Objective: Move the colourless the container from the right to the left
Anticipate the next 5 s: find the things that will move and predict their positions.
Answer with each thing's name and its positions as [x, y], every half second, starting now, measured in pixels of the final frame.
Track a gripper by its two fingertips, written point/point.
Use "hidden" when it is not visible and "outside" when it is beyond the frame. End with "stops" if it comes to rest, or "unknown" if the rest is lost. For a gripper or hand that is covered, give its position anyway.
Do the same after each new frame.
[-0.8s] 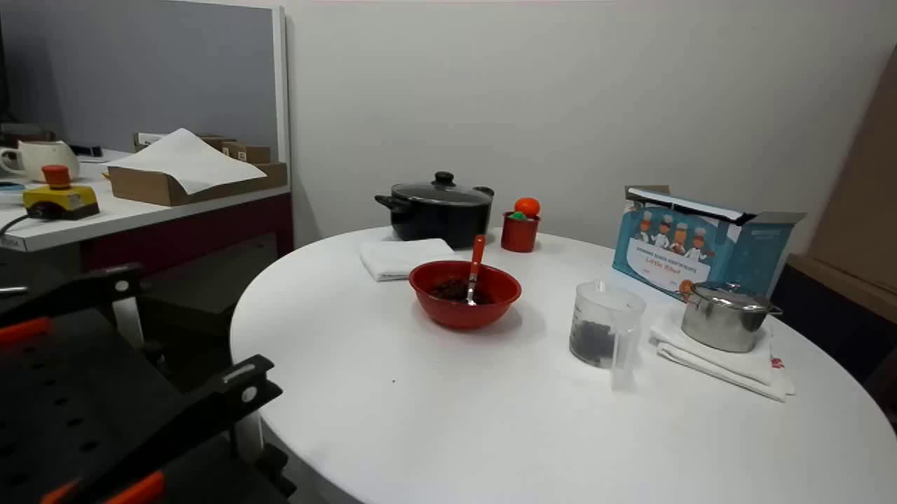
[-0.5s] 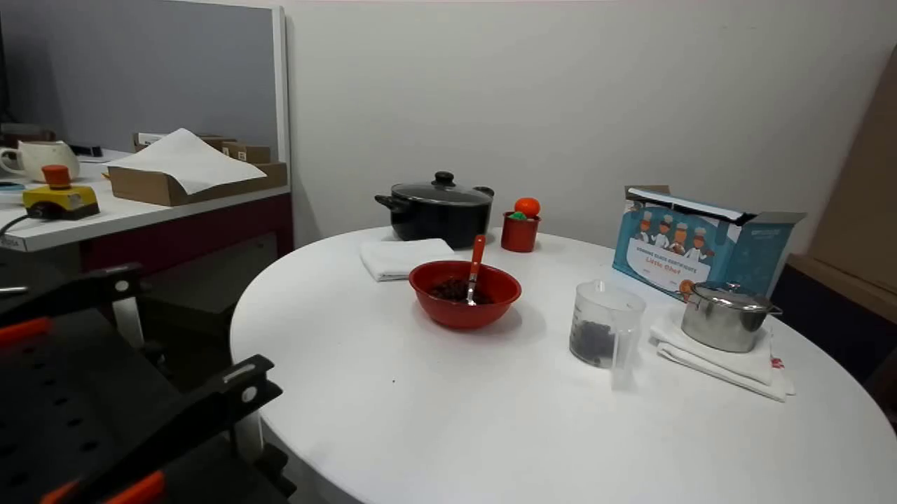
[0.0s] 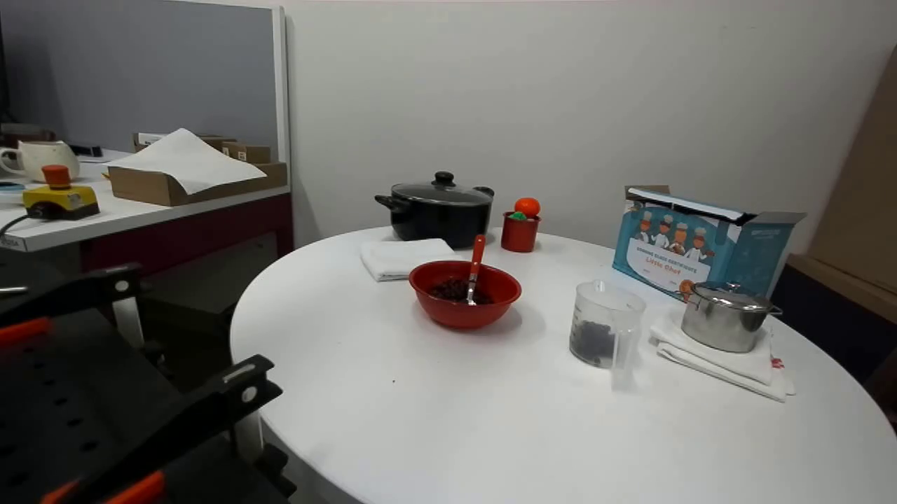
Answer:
clear plastic measuring cup: [607, 329] [607, 329] [607, 329] [607, 329] [607, 329] [607, 329] [607, 329] [607, 329] [607, 329] [604, 320] [597, 299]
gripper: outside outside [661, 24]/[546, 32] [717, 124]/[615, 131] [747, 201]/[651, 200] [683, 226]/[611, 216] [696, 265]/[621, 249] [685, 301]/[614, 281] [686, 326]/[616, 302] [659, 347]/[619, 331] [625, 329]/[622, 327]

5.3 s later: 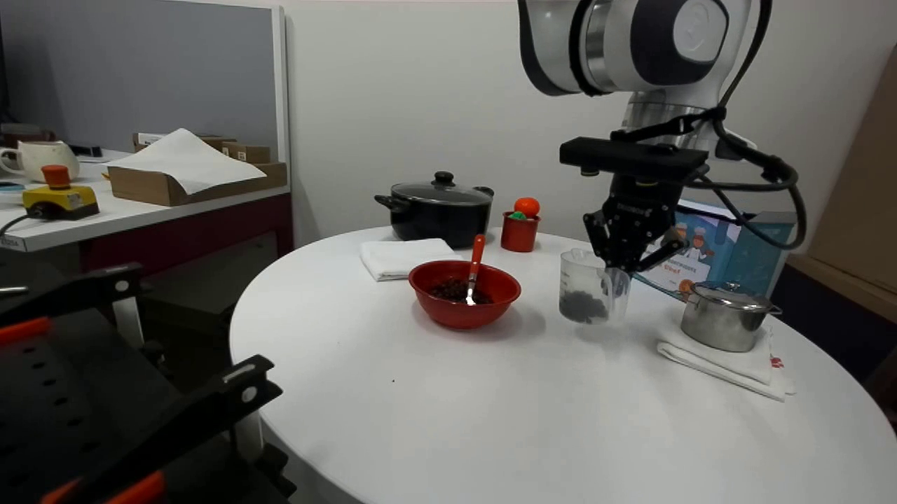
clear plastic measuring cup: [593, 288] [590, 199] [564, 145] [551, 133] [562, 162] [589, 200] [588, 225] [580, 242] [572, 256] [565, 270] [565, 270]
gripper: [615, 296]/[611, 293] [610, 207]/[606, 206] [587, 148]/[583, 148] [566, 127]/[563, 126] [567, 163]/[565, 163] [594, 197]/[593, 198] [598, 223]/[597, 223] [583, 238]/[582, 238] [572, 263]/[570, 264] [573, 262]/[568, 264] [585, 244]/[565, 248]

